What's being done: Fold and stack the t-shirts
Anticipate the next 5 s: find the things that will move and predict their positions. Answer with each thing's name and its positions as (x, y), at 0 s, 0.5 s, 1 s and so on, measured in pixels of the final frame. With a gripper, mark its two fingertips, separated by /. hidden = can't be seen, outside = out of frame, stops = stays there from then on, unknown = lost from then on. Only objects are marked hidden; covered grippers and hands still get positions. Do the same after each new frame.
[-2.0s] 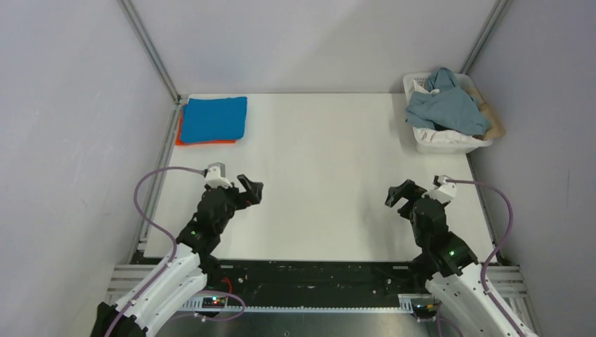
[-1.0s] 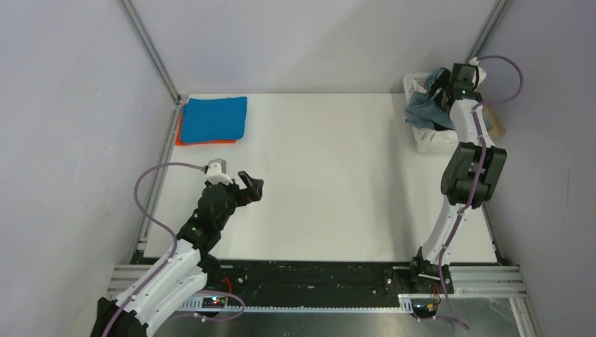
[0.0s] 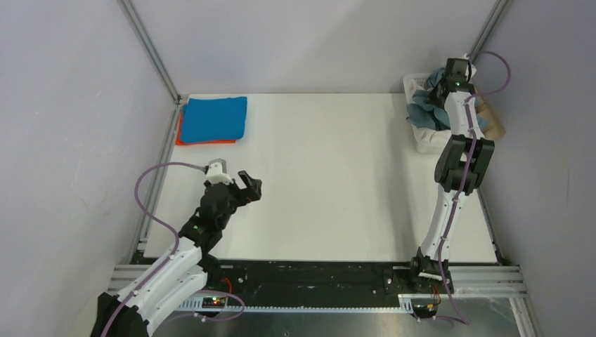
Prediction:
grey-blue t-shirt: (445, 105) (418, 84) (352, 89) (296, 162) (309, 196) (309, 196) (309, 196) (309, 196) (308, 196) (308, 193) (311, 170)
robot's left gripper: (236, 186)/(259, 180) (236, 184)/(259, 179) (233, 184)/(254, 177) (233, 192)/(253, 184) (236, 205)/(257, 196) (236, 208)/(257, 197) (244, 203)/(261, 194) (254, 195)/(259, 193) (256, 187)/(256, 187) (251, 182)/(251, 182) (221, 145)/(221, 145)
robot's right gripper: (433, 102)/(433, 102) (435, 37)/(435, 37) (354, 27)/(354, 27) (355, 121)/(356, 121) (372, 154)/(399, 156) (357, 174)/(384, 170) (362, 172)/(389, 170) (365, 172)/(392, 171) (361, 171)/(388, 170) (369, 174)/(372, 174) (398, 134)/(398, 134)

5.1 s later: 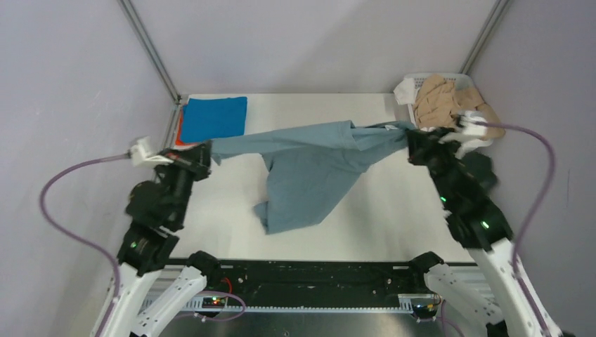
grey-blue t-shirt: (312, 167) (335, 178) (314, 169) (316, 196) (316, 202) (316, 202) (317, 199) (319, 193) stops
robot's left gripper: (210, 139)/(210, 139) (140, 138)/(140, 138) (179, 43)/(179, 43) (254, 109)/(254, 109) (258, 108)/(280, 101) (280, 192)/(304, 189) (269, 202)/(292, 194) (301, 147)/(322, 141) (281, 151)/(305, 148) (279, 160)/(303, 157) (266, 190)/(290, 185)
robot's right gripper: (409, 128)/(409, 128) (462, 146)/(462, 146) (426, 83)/(426, 83) (375, 131)/(375, 131) (373, 114)/(395, 121) (342, 147)/(363, 150) (344, 167)/(363, 173) (328, 215)/(347, 217) (346, 191)/(367, 194) (352, 187)/(375, 192) (345, 201)/(368, 203)

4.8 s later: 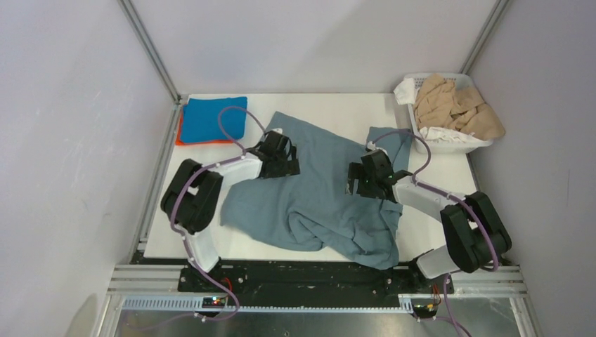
grey-blue t-shirt: (319, 191) (315, 197) (312, 203) (312, 204) (312, 204) (312, 204) (312, 204) (312, 204) (312, 204) (312, 204) (313, 172)
robot's left gripper: (274, 175)/(297, 172) (260, 217)/(283, 213) (230, 155)/(251, 141) (233, 149)/(251, 137) (247, 147)/(259, 140) (253, 147)/(253, 147) (248, 146)/(248, 146) (246, 142)/(246, 142) (250, 152)/(250, 152) (255, 157)/(255, 157) (240, 127)/(240, 127)
robot's right gripper: (347, 190)/(369, 193) (342, 215)/(365, 215) (360, 153)/(382, 161) (365, 151)/(388, 159) (367, 153)/(390, 160) (367, 139)/(391, 145) (368, 117)/(390, 123) (365, 122)/(386, 128) (368, 129)/(388, 135) (372, 131)/(372, 131) (377, 89)/(377, 89)

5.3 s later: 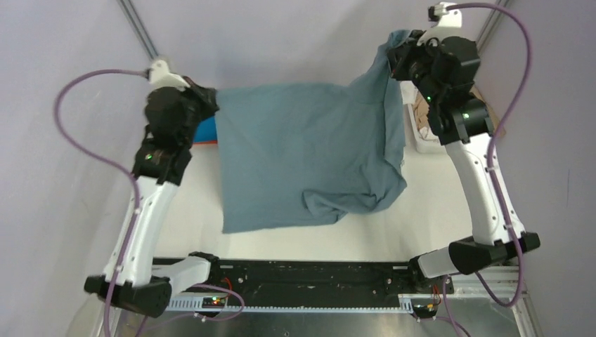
grey-blue t-shirt: (314, 148) (324, 133) (339, 171) (321, 196) (320, 207) (317, 205) (316, 204) (316, 203) (317, 201) (319, 190) (321, 178)
robot's left gripper: (213, 89)/(213, 89) (119, 93)/(119, 93) (53, 125)/(53, 125) (191, 78)/(191, 78) (244, 133)/(244, 133) (239, 119)/(244, 116) (241, 119)/(263, 108) (253, 156)/(276, 149) (250, 160)/(271, 151) (261, 140)/(279, 128) (260, 134)/(278, 121)
robot's right gripper: (390, 50)/(390, 50) (464, 40)/(464, 40) (585, 84)/(585, 84) (412, 46)/(412, 46) (362, 113)/(362, 113) (359, 97)/(369, 100) (361, 114)/(383, 120) (360, 150)/(381, 159) (367, 138)/(387, 149) (370, 114)/(388, 125) (367, 113)/(386, 122)

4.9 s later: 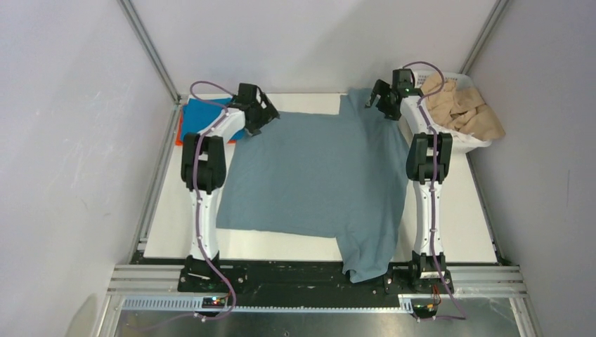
grey-blue t-shirt: (321, 178) (321, 178) (322, 177) (322, 177) (323, 177) (323, 177) (323, 177) (324, 177) (324, 177) (325, 175) (327, 167)
robot's left gripper: (262, 131)/(279, 117) (248, 161)/(270, 150) (247, 195)/(269, 184) (244, 194)/(265, 182) (219, 212)/(239, 195) (214, 233)/(230, 216) (229, 213)/(229, 213) (230, 214)/(230, 214) (228, 212)/(228, 212) (226, 212)/(226, 212) (225, 199)/(225, 199)
robot's right gripper: (367, 107)/(385, 116) (377, 154)/(399, 164) (375, 183)/(398, 194) (387, 175)/(410, 186) (362, 179)/(389, 180) (355, 204)/(382, 199) (351, 209)/(377, 203) (341, 268)/(358, 251) (351, 282)/(363, 270) (362, 265)/(363, 265) (357, 221)/(358, 221)

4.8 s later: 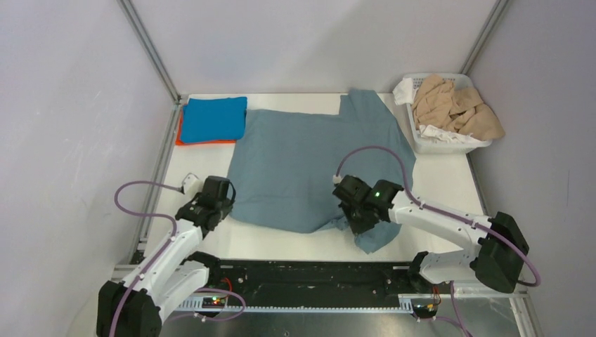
grey-blue t-shirt: (326, 170) (329, 159) (328, 155) (326, 152) (324, 150) stops
robot's left gripper: (225, 204)/(225, 204) (226, 186)/(226, 186) (230, 180)/(230, 180) (233, 173)/(233, 173) (233, 165)/(235, 163) (221, 162)/(237, 143) (236, 163)/(256, 148) (243, 177)/(263, 164) (242, 178)/(262, 165) (238, 180)/(259, 167) (244, 178)/(265, 166)
robot's right gripper: (356, 232)/(357, 232) (366, 199)/(367, 198) (374, 178)/(374, 177) (374, 161)/(374, 160) (370, 150)/(370, 149) (366, 142)/(359, 120) (385, 105)/(415, 102) (346, 163)/(366, 170) (328, 138)/(347, 145) (342, 135)/(365, 140) (390, 182)/(406, 188)

